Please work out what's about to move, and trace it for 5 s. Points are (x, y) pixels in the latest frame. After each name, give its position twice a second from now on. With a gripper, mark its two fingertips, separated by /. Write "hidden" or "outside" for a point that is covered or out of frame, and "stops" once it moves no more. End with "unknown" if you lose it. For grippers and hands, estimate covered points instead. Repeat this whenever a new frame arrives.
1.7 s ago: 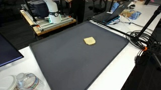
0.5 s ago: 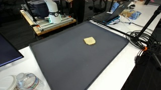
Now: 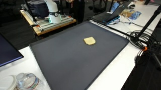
gripper: (80, 1)/(85, 2) (85, 10)/(90, 11) (92, 15)/(96, 16) (93, 16)/(97, 17) (94, 16)/(97, 17) (98, 20)/(102, 21) (100, 22)/(105, 25) (99, 22)/(105, 26) (100, 25)/(106, 28) (100, 28)/(106, 27) (100, 32)/(104, 27)

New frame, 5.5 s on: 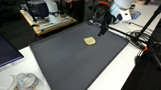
gripper: (98, 36)/(100, 28) (95, 39)/(97, 29) (94, 42)/(96, 32) (93, 44)/(96, 34) (87, 42)/(92, 34) (80, 38)/(86, 31) (75, 30)/(82, 25) (74, 21)/(83, 18) (78, 15)/(87, 15) (85, 17)/(92, 17) (85, 29)/(92, 28)

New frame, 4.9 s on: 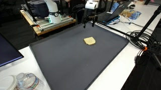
gripper: (85, 28)/(92, 27) (86, 33)/(93, 32) (87, 36)/(94, 35) (88, 40)/(93, 38) (88, 42)/(93, 41) (88, 42)/(93, 41) (89, 42)/(91, 42) (90, 42)/(91, 42) stops

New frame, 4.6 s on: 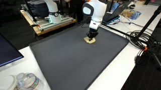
gripper: (90, 40)/(91, 40) (90, 41)/(90, 40) (89, 40)/(92, 39) (90, 36)/(97, 35) (92, 32)/(98, 33) (92, 32)/(98, 34) (92, 33)/(99, 36) (93, 34)/(100, 36) (92, 32)/(99, 32) (89, 29)/(97, 28) (88, 28)/(95, 26)

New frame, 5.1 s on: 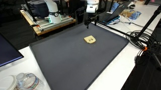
gripper: (88, 28)/(95, 26) (85, 30)/(92, 26) (82, 32)/(89, 28) (81, 36)/(88, 31) (83, 39)/(89, 34) (86, 43)/(92, 37) (90, 43)/(96, 37) (93, 42)/(98, 38) (96, 41)/(101, 38) (98, 40)/(103, 38) (101, 38)/(106, 38)

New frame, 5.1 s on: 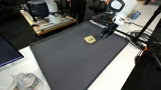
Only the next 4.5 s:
gripper: (101, 38)/(106, 38) (99, 33)/(105, 34) (96, 29)/(102, 30) (90, 29)/(96, 29) (83, 29)/(89, 27) (81, 30)/(87, 26) (83, 30)/(88, 27) (85, 34)/(89, 29) (85, 38)/(89, 33) (86, 40)/(89, 35)

